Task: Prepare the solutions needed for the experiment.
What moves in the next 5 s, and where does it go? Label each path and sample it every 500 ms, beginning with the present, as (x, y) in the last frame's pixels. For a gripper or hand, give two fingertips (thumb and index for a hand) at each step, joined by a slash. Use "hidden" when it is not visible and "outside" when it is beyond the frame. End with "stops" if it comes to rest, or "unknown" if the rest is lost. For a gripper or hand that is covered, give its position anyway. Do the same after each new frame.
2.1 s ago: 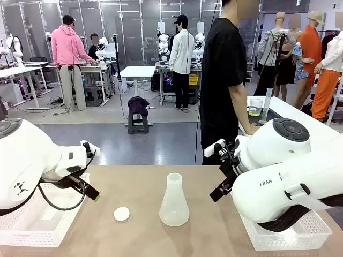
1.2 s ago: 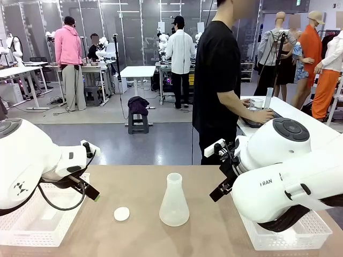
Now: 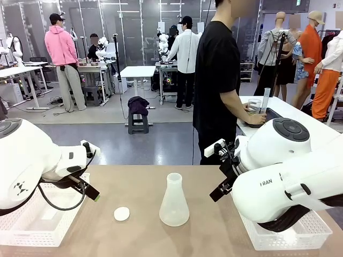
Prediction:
plastic graduated cylinder: (264, 107) (264, 107) (264, 107) (264, 107) hidden hidden hidden (260, 101) (241, 98) (212, 97) (178, 98)
clear measuring beaker with handle: (254, 108) (254, 108) (254, 108) hidden hidden hidden hidden hidden (253, 100) (241, 96) (212, 98)
hand on the left: (263, 114)/(267, 115) (263, 114)/(267, 115) (263, 114)/(267, 116) outside outside outside outside (256, 107)/(262, 110) (238, 105)/(243, 108) (213, 102)/(216, 110) (181, 101)/(182, 110)
hand on the right: (250, 110)/(254, 104) (250, 110)/(254, 104) (250, 110)/(254, 104) outside outside outside (249, 109)/(253, 105) outside (248, 99)/(258, 100) (234, 95)/(249, 97) (203, 95)/(219, 100)
robot's left gripper: (97, 199)/(79, 187) (97, 199)/(79, 187) (92, 185)/(73, 173) (91, 162)/(68, 151) (90, 160)/(67, 148) (90, 158)/(66, 147) (97, 144)/(73, 149) (98, 131)/(86, 153) (90, 114)/(93, 143) (98, 126)/(100, 153) (95, 123)/(97, 150)
robot's right gripper: (232, 184)/(214, 198) (232, 184)/(214, 198) (236, 172)/(216, 184) (248, 150)/(222, 161) (251, 149)/(224, 159) (249, 150)/(222, 160) (237, 162)/(209, 152) (227, 149)/(213, 119) (217, 150)/(213, 117) stops

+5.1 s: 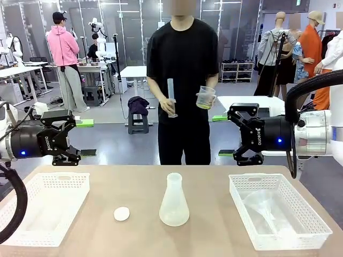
plastic graduated cylinder: (171, 99) (158, 104) (152, 115) (147, 123) (136, 132) (134, 136) (134, 139) (136, 137) (141, 137) (144, 137) (145, 137)
clear measuring beaker with handle: (206, 98) (194, 102) (195, 118) (194, 128) (187, 134) (186, 134) (187, 134) (188, 135) stops
hand on the left: (175, 101)/(175, 110) (161, 108)/(160, 116) (157, 120)/(153, 130) (152, 128)/(147, 139) (142, 137)/(137, 148) (140, 141)/(135, 152) (140, 143)/(136, 155) (142, 142)/(139, 154) (147, 142)/(144, 154) (150, 142)/(147, 154) (152, 142)/(149, 154)
hand on the right: (197, 95)/(213, 100) (193, 98)/(202, 104) (193, 113)/(202, 119) (193, 122)/(202, 128) (183, 124)/(197, 132) (181, 123)/(197, 132) (181, 123)/(198, 132) stops
robot's right gripper: (218, 152)/(213, 120) (245, 161)/(228, 138) (277, 156)/(254, 145) (279, 154)/(257, 146) (274, 153)/(260, 155) (265, 152)/(265, 162) (265, 152)/(265, 162) (264, 159)/(265, 169) (263, 176)/(268, 188) (260, 189)/(266, 200) (259, 195)/(266, 206)

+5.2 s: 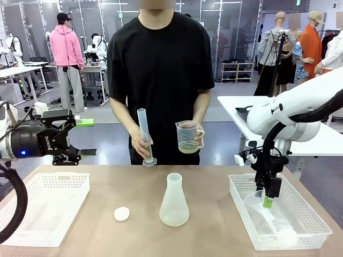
clear plastic funnel: (261, 206) (261, 206) (262, 206) (262, 203) (259, 177) (255, 146) (256, 135) (256, 133) (256, 133) (226, 131) (187, 141)
robot's right gripper: (259, 199)/(266, 208) (261, 203)/(265, 208) (262, 206)/(262, 206) (263, 203)/(263, 203) (259, 179)/(259, 180) (254, 145)/(254, 146) (257, 133)/(257, 134) (256, 134)/(256, 135) (256, 134)/(256, 134) (224, 132)/(224, 133) (189, 146)/(189, 147)

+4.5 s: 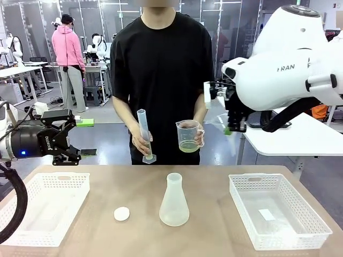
clear plastic funnel: (226, 131) (187, 141) (183, 142) (179, 143) (176, 144) (173, 146) (171, 150) (172, 157) (172, 167) (173, 171) (173, 171)
robot's right gripper: (224, 132)/(224, 133) (189, 146)/(189, 147) (181, 149)/(182, 150) (179, 150)/(179, 151) (179, 151)/(179, 152) (176, 153)/(176, 154) (173, 157)/(174, 158) (173, 162)/(174, 163) (172, 159)/(175, 168) stops

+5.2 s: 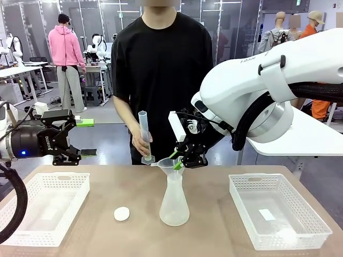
plastic graduated cylinder: (145, 138) (145, 138) (145, 138) (144, 138) (140, 138) (137, 139) (135, 142) (134, 144) stops
clear measuring beaker with handle: hidden hidden (189, 136) (191, 136) (196, 135) (202, 134) (204, 136) (205, 141) stops
hand on the left: (152, 141)/(150, 153) (151, 141)/(148, 153) (151, 141)/(148, 153) (150, 141)/(147, 153) (145, 139)/(142, 151) (138, 137)/(133, 150) (136, 137)/(130, 151) (138, 141)/(129, 152) (140, 142)/(129, 152) stops
hand on the right: outside outside outside (185, 125)/(201, 133) (189, 124)/(206, 132) (191, 126)/(211, 125) (191, 132)/(210, 125) (190, 140)/(205, 130) (189, 143)/(202, 132) (190, 143)/(201, 131) (190, 142)/(199, 130)
robot's right gripper: (172, 159)/(175, 168) (172, 159)/(175, 168) (174, 142)/(176, 152) (202, 133)/(202, 141) (247, 150)/(242, 153) (246, 151)/(240, 154) (246, 155)/(237, 147) (262, 156)/(259, 133) (259, 160)/(256, 135) stops

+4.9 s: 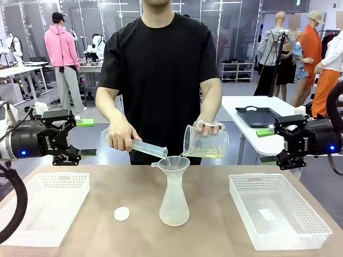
plastic graduated cylinder: (134, 145) (134, 144) (135, 143) (135, 142) (136, 138) (146, 142) (141, 138) (141, 135) (183, 136) (236, 149) (246, 166)
clear measuring beaker with handle: (205, 141) (205, 141) (202, 141) (198, 141) (193, 142) (203, 136) (201, 136) (202, 137) (234, 145) (270, 166) (270, 181)
hand on the left: (141, 141)/(130, 150) (142, 140)/(130, 150) (143, 139)/(130, 149) (144, 139)/(130, 147) (146, 137)/(130, 142) (147, 135)/(141, 150) (144, 135)/(140, 145) (146, 135)/(143, 142) (186, 135)/(185, 140) (238, 144)/(239, 152) (249, 164)/(250, 172)
hand on the right: (190, 142)/(199, 130) (191, 143)/(197, 130) (191, 145)/(192, 131) (190, 145)/(184, 131) (190, 145)/(175, 134) (188, 133)/(211, 122) (192, 128)/(211, 131) (195, 126)/(213, 137) (222, 136)/(242, 136) (256, 156)/(276, 149) (257, 169)/(279, 166)
robot's right gripper: (260, 160)/(257, 135) (260, 160)/(257, 135) (260, 160)/(257, 135) (260, 160)/(257, 135) (260, 160)/(257, 135) (260, 160)/(257, 135) (260, 160)/(257, 135) (260, 160)/(257, 135) (260, 160)/(257, 135) (251, 153)/(244, 132) (232, 142)/(217, 129)

